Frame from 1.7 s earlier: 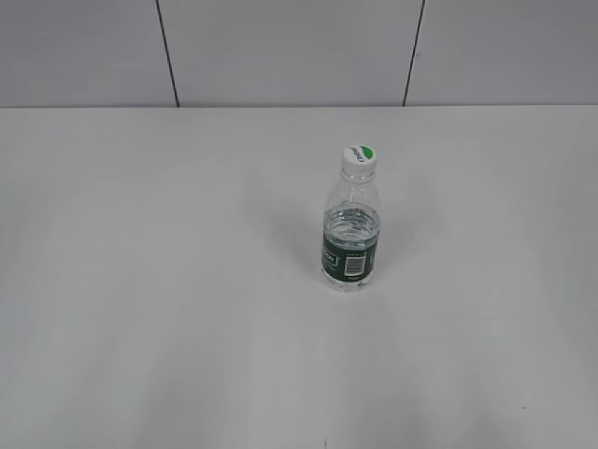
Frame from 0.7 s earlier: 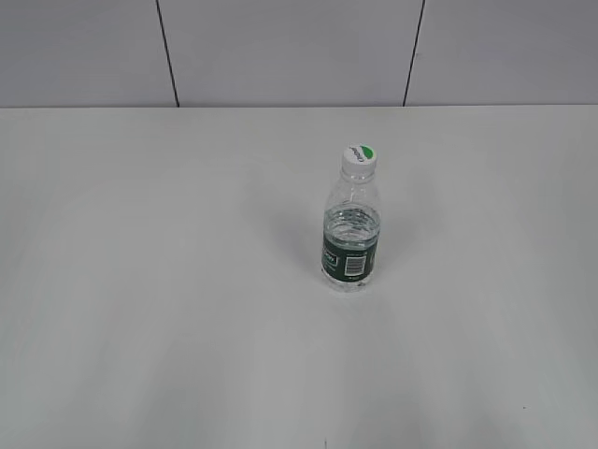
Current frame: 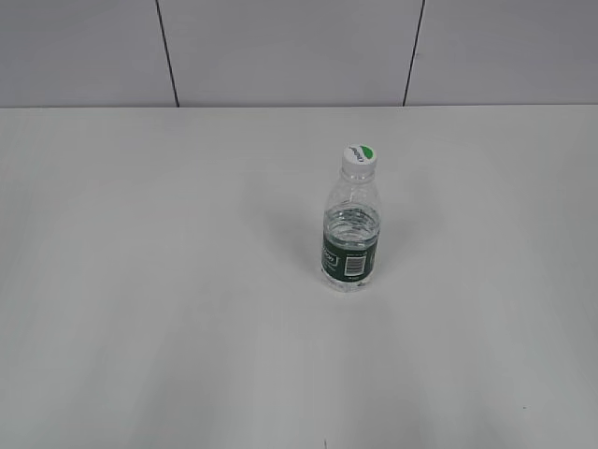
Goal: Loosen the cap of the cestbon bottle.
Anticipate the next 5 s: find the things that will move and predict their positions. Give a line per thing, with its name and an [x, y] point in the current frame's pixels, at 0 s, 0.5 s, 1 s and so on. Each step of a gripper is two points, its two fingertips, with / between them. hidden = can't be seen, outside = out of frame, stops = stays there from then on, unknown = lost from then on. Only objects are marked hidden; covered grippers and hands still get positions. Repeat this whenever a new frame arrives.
robot's left gripper: outside outside outside outside outside outside/[12, 145] [119, 169]/[147, 183] [209, 224]/[219, 253] [279, 219]/[287, 259] [320, 217]/[331, 258] [350, 221]/[362, 262]

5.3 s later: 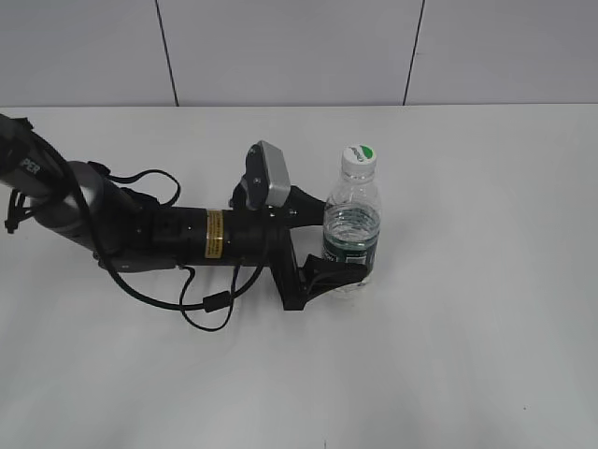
clear water bottle with green label: [351, 225] [351, 225] [350, 224] [350, 224] [350, 224] [352, 225] [354, 230] [356, 235] stops
white and green bottle cap: [359, 159] [359, 159] [358, 156] [358, 156] [358, 156] [359, 158] [361, 164] [364, 171] stops
robot's left gripper: [349, 226]/[363, 265] [355, 223]/[370, 259] [354, 232]/[366, 259] [354, 232]/[366, 259] [354, 231]/[366, 258] [355, 231]/[367, 258] [361, 243]/[370, 273] stops
robot's right gripper: outside outside outside outside outside outside [543, 98]/[588, 101] [384, 113]/[425, 106] [346, 133]/[385, 123] [353, 164]/[392, 152] [348, 182]/[385, 170]

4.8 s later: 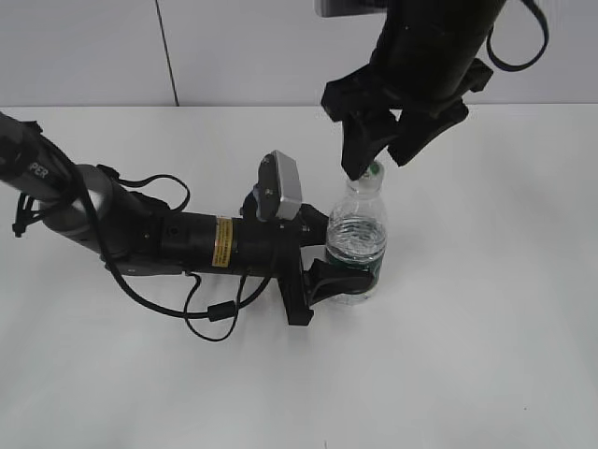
clear water bottle with green label: [357, 238] [357, 238] [357, 238] [357, 238] [357, 238] [357, 238] [357, 238] [357, 238] [356, 235] [353, 226] [349, 218]
white and green bottle cap: [365, 174] [365, 174] [365, 172] [365, 166] [360, 147] [358, 136] [407, 136] [497, 148] [552, 187] [506, 215] [464, 242]
robot's left gripper: [362, 246]/[370, 277] [362, 247]/[370, 277] [361, 247]/[370, 277] [361, 247]/[370, 276] [361, 246]/[370, 276] [361, 246]/[370, 276] [361, 246]/[370, 276] [361, 246]/[370, 276] [361, 246]/[370, 276] [353, 226]/[366, 252] [353, 226]/[365, 251]
robot's right gripper: [352, 169]/[390, 157] [350, 182]/[384, 171] [356, 181]/[379, 171] [380, 181]/[371, 158] [364, 157]/[355, 133] [353, 145]/[366, 128] [358, 134]/[385, 128] [509, 160]/[538, 154] [536, 185]/[564, 181] [484, 235]/[507, 232] [451, 249]/[473, 245]

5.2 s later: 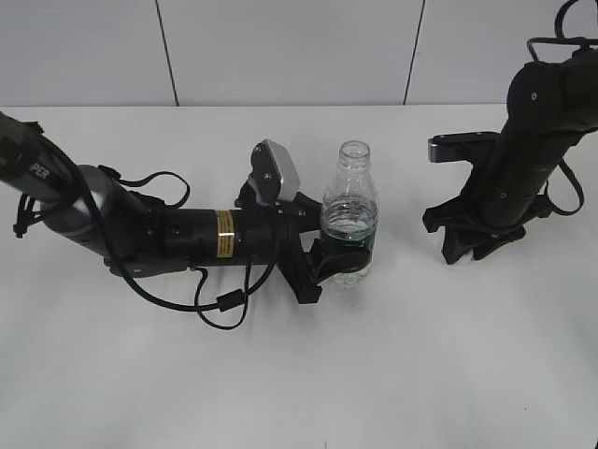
robot's left gripper: [353, 226]/[365, 251] [352, 225]/[365, 251] [346, 221]/[364, 257] [297, 223]/[306, 259] [199, 134]/[227, 165] [50, 100]/[100, 127] [10, 95]/[67, 116] outside/[4, 147] outside outside outside
robot's right gripper: [450, 259]/[471, 255] [441, 269]/[485, 260] [445, 237]/[490, 229] [450, 222]/[496, 215] [456, 169]/[502, 157] [484, 84]/[534, 67] [539, 80]/[594, 69] [548, 65]/outside outside outside outside

